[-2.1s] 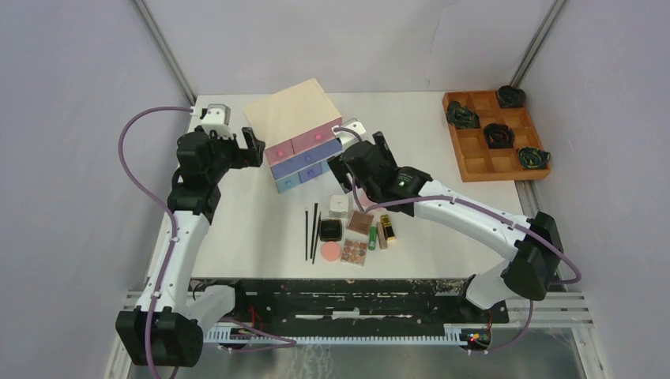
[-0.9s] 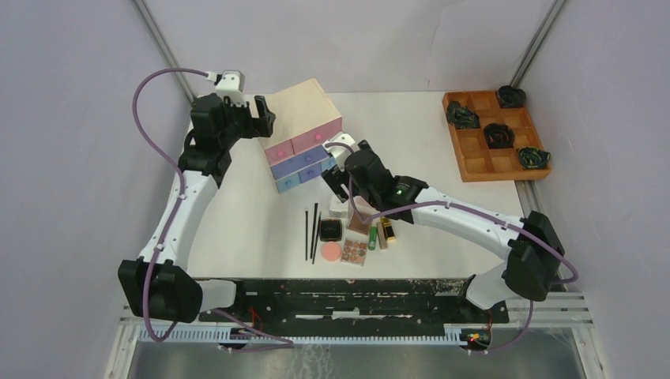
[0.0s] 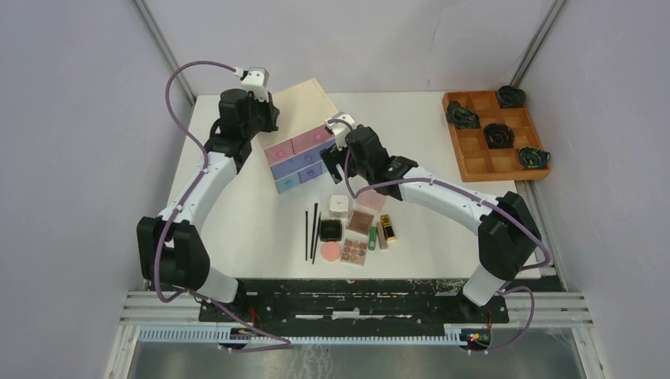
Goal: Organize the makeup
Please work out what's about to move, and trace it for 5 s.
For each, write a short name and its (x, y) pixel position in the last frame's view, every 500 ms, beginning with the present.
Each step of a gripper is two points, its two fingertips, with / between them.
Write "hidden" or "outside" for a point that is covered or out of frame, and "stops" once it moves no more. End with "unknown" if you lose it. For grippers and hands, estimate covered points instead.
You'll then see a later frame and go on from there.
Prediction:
robot's left gripper: (278, 111)/(278, 111) (280, 111)/(280, 111) (279, 112)/(279, 112) (279, 111)/(279, 111) (280, 111)/(280, 111) (280, 111)/(280, 111) (280, 111)/(280, 111) (280, 110)/(280, 110) (280, 109)/(280, 109) (292, 110)/(292, 110) (296, 111)/(296, 111)
robot's right gripper: (330, 165)/(353, 150) (316, 158)/(338, 141) (311, 149)/(332, 134) (311, 146)/(328, 134) (309, 140)/(324, 131) (310, 141)/(323, 133) (316, 140)/(325, 135) (321, 139)/(323, 138) (318, 140)/(329, 133) stops

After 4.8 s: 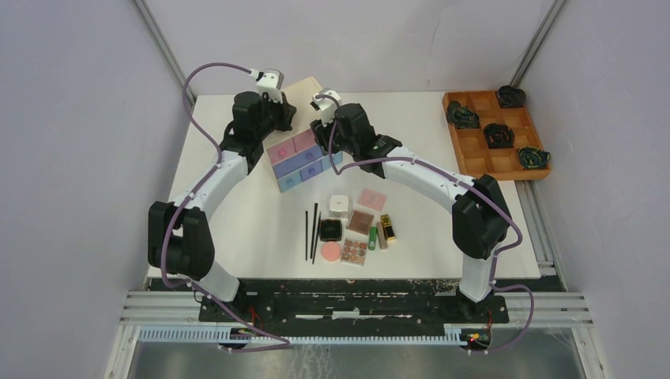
robot's right gripper: (316, 138)/(328, 130) (314, 138)/(326, 131) (318, 136)/(323, 133) (324, 141)/(328, 138) (331, 153)/(341, 147) (318, 136)/(330, 129) (316, 141)/(329, 134) (320, 136)/(325, 133) (321, 136)/(322, 136) (332, 148)/(332, 148) (329, 150)/(341, 143)

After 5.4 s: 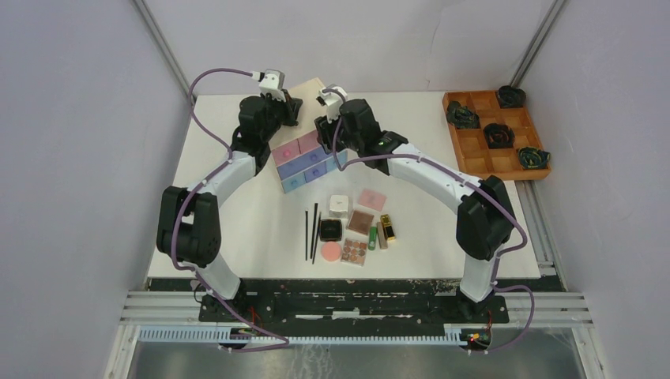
robot's right gripper: (319, 137)/(331, 130) (318, 142)/(331, 135) (322, 137)/(327, 133) (324, 137)/(325, 136) (331, 148)/(336, 145) (319, 134)/(334, 124) (318, 139)/(332, 129) (321, 134)/(325, 132) (324, 136)/(327, 133) (328, 142)/(331, 140) (328, 143)/(332, 140)

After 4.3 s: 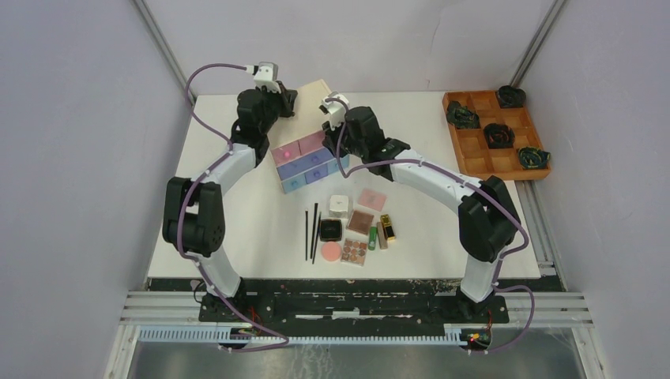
robot's left gripper: (295, 97)/(295, 97) (296, 103)/(296, 103) (320, 103)/(320, 103) (324, 100)/(324, 100) (326, 95)/(326, 95) (326, 95)/(326, 95) (325, 96)/(325, 96) (325, 95)/(325, 95) (319, 101)/(319, 101) stops
robot's right gripper: (326, 140)/(330, 138) (328, 143)/(332, 140) (329, 143)/(332, 140) (333, 147)/(337, 144) (344, 166)/(348, 163) (334, 146)/(344, 140) (330, 146)/(340, 140) (326, 142)/(335, 137) (328, 142)/(333, 139) stops

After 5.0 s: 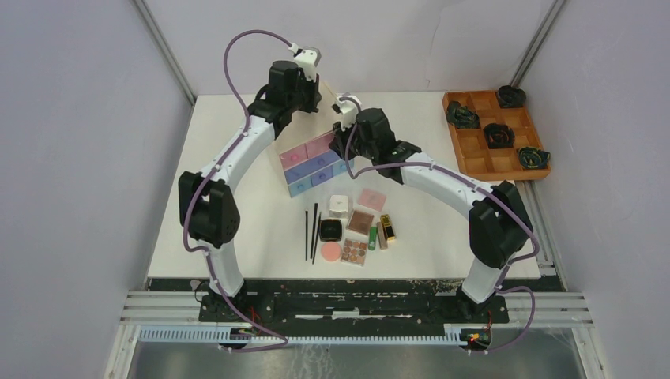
robot's right gripper: (332, 144)/(335, 142) (342, 154)/(345, 152) (359, 178)/(359, 178) (357, 180)/(368, 173) (344, 170)/(356, 162) (348, 164)/(353, 160) (344, 119)/(344, 119) (337, 137)/(337, 137) (339, 142)/(339, 142) stops

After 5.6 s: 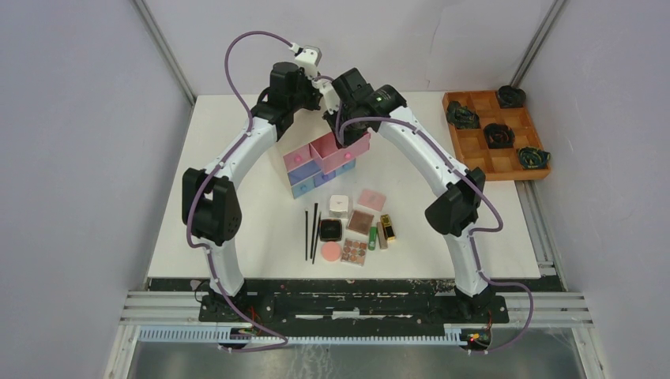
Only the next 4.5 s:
robot's right gripper: (337, 146)/(338, 145) (337, 149)/(338, 149) (339, 150)/(340, 150) (344, 151)/(345, 151) (345, 149)/(353, 143) (350, 139)/(359, 132) (361, 123)/(363, 122) (353, 133)/(353, 133) (361, 137)/(361, 137) (359, 141)/(359, 141)

